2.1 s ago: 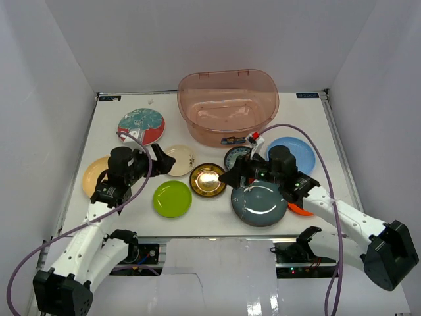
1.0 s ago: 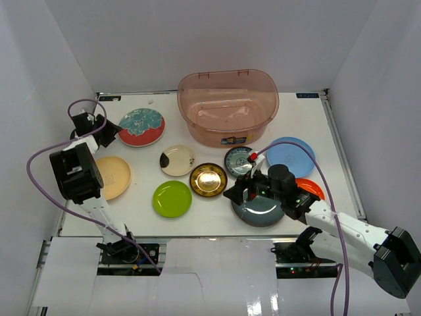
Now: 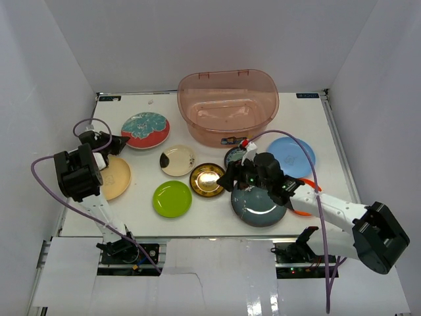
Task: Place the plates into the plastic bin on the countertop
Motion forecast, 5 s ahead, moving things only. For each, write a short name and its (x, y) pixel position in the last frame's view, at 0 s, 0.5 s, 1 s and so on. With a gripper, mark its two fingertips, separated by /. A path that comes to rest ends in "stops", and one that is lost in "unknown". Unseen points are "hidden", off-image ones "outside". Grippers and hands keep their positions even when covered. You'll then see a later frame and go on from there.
red and teal floral plate: (145, 130) (146, 104) (183, 101) (229, 104) (230, 110) (228, 114) stops
large dark teal plate: (259, 200) (259, 200) (259, 200) (259, 200) (259, 200) (259, 200) (259, 200) (261, 200) (252, 197) (237, 194) (224, 182)
robot's left gripper: (128, 137)/(128, 137) (122, 115)/(122, 115) (191, 98)/(191, 98) (213, 96)/(213, 96) (210, 106)/(222, 100) (203, 84)/(220, 81) (213, 187)/(228, 189) (235, 203)/(244, 201) (232, 201)/(232, 201) (213, 194)/(213, 194) (195, 178)/(210, 178)
robot's right gripper: (217, 180)/(229, 175) (259, 176)/(260, 176) (260, 186)/(264, 186) (254, 190)/(262, 189) (252, 190)/(266, 189) (253, 189)/(269, 187) (261, 176)/(273, 174) (260, 171)/(273, 169) (255, 175)/(273, 172) (248, 192)/(264, 188) (241, 183)/(241, 183)

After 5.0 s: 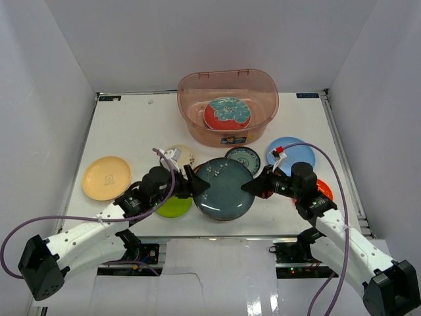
large dark teal plate: (224, 189) (225, 121) (227, 97) (228, 109) (230, 113) stops
light blue plate: (291, 157) (291, 157) (291, 157) (291, 157) (291, 157) (291, 157) (291, 157) (299, 142) (273, 120) (228, 111) (228, 115)
robot's left gripper: (198, 185)/(210, 184) (156, 154)/(177, 154) (149, 161)/(171, 162) (151, 162)/(173, 165) (151, 162)/(173, 166) (152, 162)/(173, 167) (153, 163)/(173, 168) (153, 163)/(174, 168) (154, 163)/(176, 166) (149, 166)/(171, 166) (130, 170)/(148, 165)
robot's right gripper: (242, 186)/(242, 186) (241, 121)/(241, 121) (240, 95)/(240, 95) (235, 104)/(249, 108) (241, 98)/(259, 98) (299, 109)/(299, 109) (314, 159)/(323, 166) (319, 155)/(319, 155) (291, 72)/(291, 72) (249, 109)/(250, 109) (236, 108)/(252, 109)

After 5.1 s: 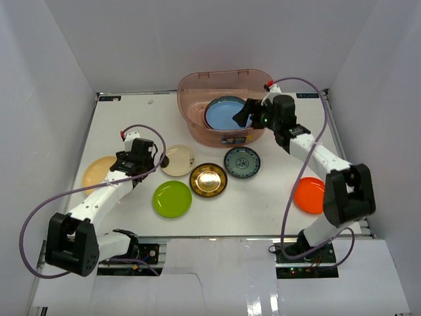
pale yellow plate: (107, 178) (107, 178) (129, 129) (178, 81) (225, 95) (231, 105) (228, 110) stops
orange plate: (312, 195) (312, 195) (312, 195) (312, 195) (312, 195) (312, 195) (312, 195) (312, 195) (311, 195) (299, 190) (284, 182)
robot's left gripper: (128, 171)/(145, 166) (129, 173)/(133, 172) (136, 148)/(136, 148) (221, 66)/(221, 66) (246, 104)/(246, 104) (243, 103)/(253, 110) (215, 98)/(233, 103) (161, 189)/(178, 184) (148, 209)/(163, 198) (147, 212)/(161, 200) (151, 210)/(164, 199)
robot's right gripper: (233, 117)/(248, 117) (216, 188)/(227, 181) (219, 182)/(230, 174) (239, 188)/(239, 188) (242, 193)/(242, 193) (247, 189)/(249, 188) (259, 182)/(280, 182) (289, 184)/(307, 191) (288, 188)/(299, 192) (281, 185)/(283, 186) (267, 182)/(268, 182)

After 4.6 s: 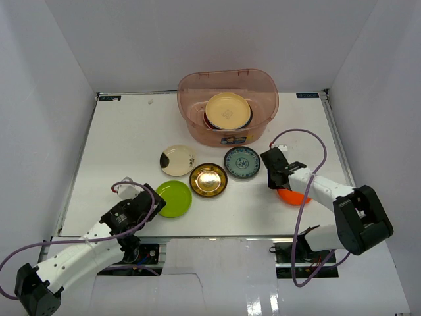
orange plate: (294, 188) (279, 180) (259, 145) (235, 100) (225, 108) (227, 113) (227, 113) (227, 113) (227, 113) hidden hidden
lime green plate: (172, 199) (174, 198) (176, 196) (179, 194) (182, 194) (193, 169) (229, 113) (236, 103) (231, 109) (227, 113) (227, 113)
small blue patterned plate: (242, 162) (242, 162) (243, 162) (246, 161) (247, 161) (247, 161) (247, 161) (247, 161) (247, 161) (247, 163) (250, 139)
robot's left gripper: (146, 212)/(162, 199) (153, 207)/(164, 198) (158, 203)/(162, 199) (161, 201)/(162, 200) (167, 201)/(167, 201) (165, 184)/(165, 184) (210, 110)/(210, 109) (223, 88)/(224, 88) (210, 96)/(223, 92) (179, 110)/(194, 106) (155, 173)/(170, 164)
robot's right gripper: (275, 184)/(277, 184) (267, 183)/(268, 182) (259, 142)/(259, 142) (221, 105)/(221, 105) (213, 113)/(216, 109) (222, 108)/(239, 100) (262, 172)/(262, 172) (257, 179)/(264, 180) (255, 180)/(268, 184) (259, 167)/(261, 168) (271, 154)/(271, 154)

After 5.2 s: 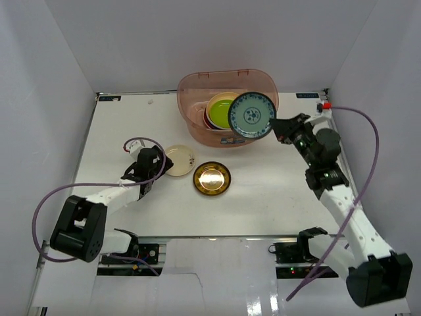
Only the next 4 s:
small blue patterned plate: (252, 115) (231, 114) (227, 113) (227, 113) (227, 113) hidden hidden hidden hidden
cream plate with dark patch: (178, 161) (179, 157) (178, 153) (207, 120) (226, 107) (227, 112) stops
gold plate with brown rim: (212, 178) (212, 178) (212, 178) (212, 178) (212, 178) (211, 183) (218, 129) (224, 98) (223, 108)
robot's left gripper: (156, 170)/(170, 160) (163, 164)/(164, 163) (159, 157)/(159, 157) (177, 102)/(177, 102) (208, 104)/(217, 101) (186, 107)/(205, 104) (146, 163)/(166, 163) stops
robot's right gripper: (271, 120)/(271, 120) (244, 99)/(248, 100) (247, 118)/(259, 119) (243, 185)/(255, 186) (225, 181)/(236, 183) (225, 182)/(225, 182) (233, 140)/(233, 140) (239, 101)/(241, 101) (238, 99)/(253, 102)

